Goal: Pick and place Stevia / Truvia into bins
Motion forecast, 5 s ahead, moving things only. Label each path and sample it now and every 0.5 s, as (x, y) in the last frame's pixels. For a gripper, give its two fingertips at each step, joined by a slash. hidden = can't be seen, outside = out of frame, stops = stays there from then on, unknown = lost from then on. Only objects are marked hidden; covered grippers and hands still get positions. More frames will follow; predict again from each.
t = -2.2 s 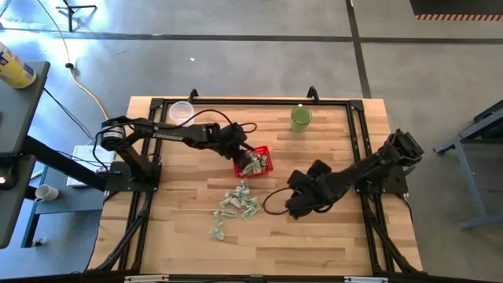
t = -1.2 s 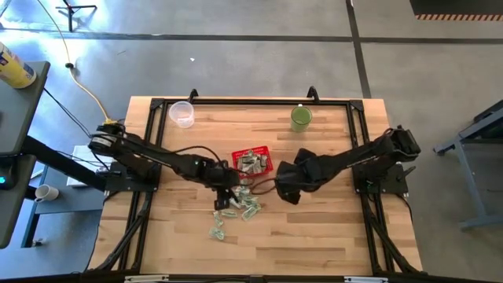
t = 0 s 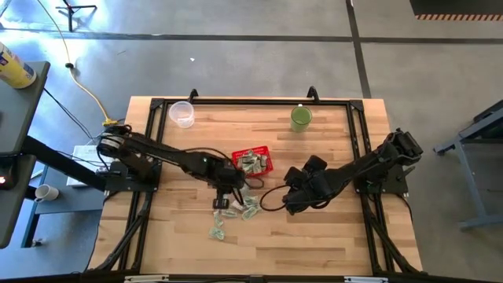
sweetener packet: hidden hidden hidden (222, 189) (222, 189) hidden (222, 189) (222, 189) (223, 188) (224, 185) (234, 177)
robot's left gripper: (232, 187)/(232, 189) (225, 182)/(225, 184) (215, 181)/(216, 192) (212, 182)/(211, 191) (208, 183)/(208, 185) (242, 165)/(243, 166) (242, 160)/(245, 172) (225, 184)/(224, 197) (221, 185)/(220, 194) (218, 181)/(218, 184) (251, 154)/(251, 156)

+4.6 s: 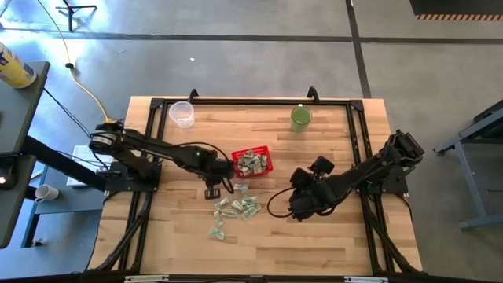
sweetener packet: (225, 185) (236, 175) (247, 166) (251, 162) stops
sweetener packet: (250, 200) (250, 200) (250, 200) (250, 200) (249, 201) (249, 199) (252, 188) (253, 176) (253, 164) stops
sweetener packet: (253, 207) (253, 207) (253, 207) (253, 207) (252, 207) hidden hidden hidden (265, 209) hidden hidden
robot's left gripper: (218, 177)/(219, 181) (251, 153)/(251, 155) (241, 166)/(242, 176) (217, 196)/(218, 207) (199, 203)/(203, 212) (197, 198)/(201, 207) stops
robot's right gripper: (299, 180)/(308, 167) (298, 177)/(307, 164) (298, 181)/(307, 168) (278, 210)/(279, 194) (254, 210)/(254, 196) (253, 201)/(254, 198) (258, 192)/(258, 192) (268, 202)/(268, 199) (272, 209)/(271, 196) (263, 202)/(263, 197) (264, 195)/(264, 195)

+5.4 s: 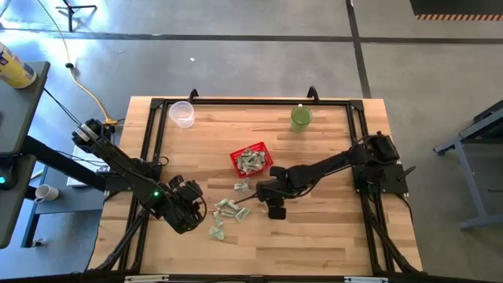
robot's right gripper: (269, 201)/(269, 195) (265, 205)/(265, 192) (264, 205)/(264, 199) (263, 202)/(264, 195) (265, 201)/(266, 198) (260, 191)/(260, 190) (266, 206)/(261, 194) (270, 202)/(268, 196) (254, 164)/(255, 163) (257, 173)/(258, 162) (265, 196)/(267, 184)

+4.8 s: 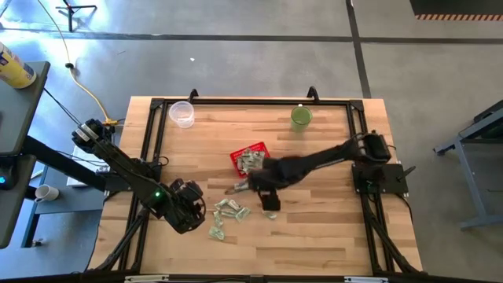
robot's left gripper: (200, 199)/(204, 206) (198, 195)/(203, 203) (197, 193)/(202, 201) (198, 193)/(203, 201) (206, 188)/(209, 197) (210, 188)/(213, 197) (208, 193)/(210, 202) (219, 198)/(220, 206) (220, 196)/(225, 206) (227, 183)/(228, 184) (249, 152)/(252, 156)
robot's right gripper: (264, 195)/(264, 182) (264, 184)/(268, 173) (262, 178)/(265, 171) (269, 182)/(269, 182) (250, 164)/(250, 161) (273, 194)/(272, 183) (267, 220)/(266, 208) (276, 217)/(278, 205) (284, 216)/(286, 204) (287, 209)/(290, 198) (285, 211)/(289, 199)

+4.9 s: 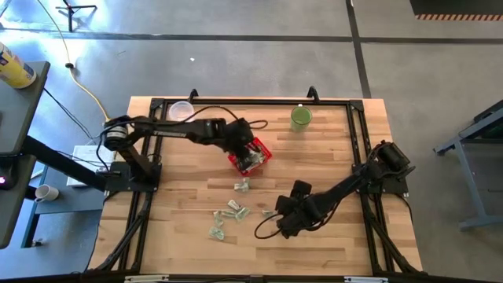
sweetener packet: (270, 214) (270, 214) hidden hidden (253, 156) stops
sweetener packet: (240, 187) (240, 187) (240, 187) (240, 187) (240, 187) (240, 187) (240, 187) (239, 186) (244, 171) (256, 149) (259, 144)
robot's left gripper: (249, 154)/(250, 157) (242, 154)/(248, 167) (221, 178)/(225, 188) (194, 187)/(200, 195) (214, 205)/(218, 210) (223, 195)/(227, 209) (238, 181)/(239, 195) (240, 184)/(241, 189) (239, 165)/(239, 167) (241, 155)/(245, 164) (205, 185)/(210, 196)
robot's right gripper: (286, 210)/(290, 198) (275, 217)/(278, 205) (267, 219)/(268, 208) (279, 186)/(279, 186) (256, 159)/(257, 154) (274, 184)/(274, 170) (287, 201)/(289, 186) (285, 200)/(290, 187) (284, 193)/(289, 180) (271, 195)/(272, 180) (254, 197)/(245, 186)

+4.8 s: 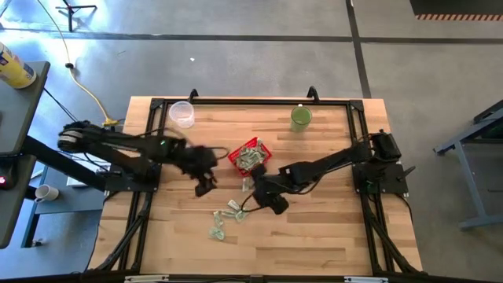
sweetener packet: (252, 159) hidden (258, 149) hidden hidden hidden (258, 149) stops
sweetener packet: (253, 156) (254, 153) (256, 147) hidden hidden hidden (257, 146) stops
sweetener packet: (245, 186) hidden hidden hidden hidden (250, 155) stops
sweetener packet: (234, 205) (234, 205) (234, 205) (234, 205) (234, 205) (234, 205) (236, 199) (239, 184) (260, 144) stops
robot's left gripper: (214, 173)/(218, 188) (202, 188)/(208, 196) (203, 186)/(208, 194) (203, 185)/(208, 194) (204, 187)/(209, 197) (223, 199)/(223, 213) (232, 199)/(230, 209) (237, 178)/(237, 179) (240, 147)/(242, 156) (210, 191)/(214, 201) (199, 205)/(203, 212)
robot's right gripper: (261, 198)/(254, 186) (248, 193)/(240, 185) (254, 185)/(250, 179) (242, 183)/(242, 183) (251, 145)/(252, 141) (269, 166)/(268, 148) (295, 182)/(301, 163) (299, 187)/(306, 171) (287, 199)/(292, 182) (258, 219)/(253, 203) (249, 219)/(245, 209)

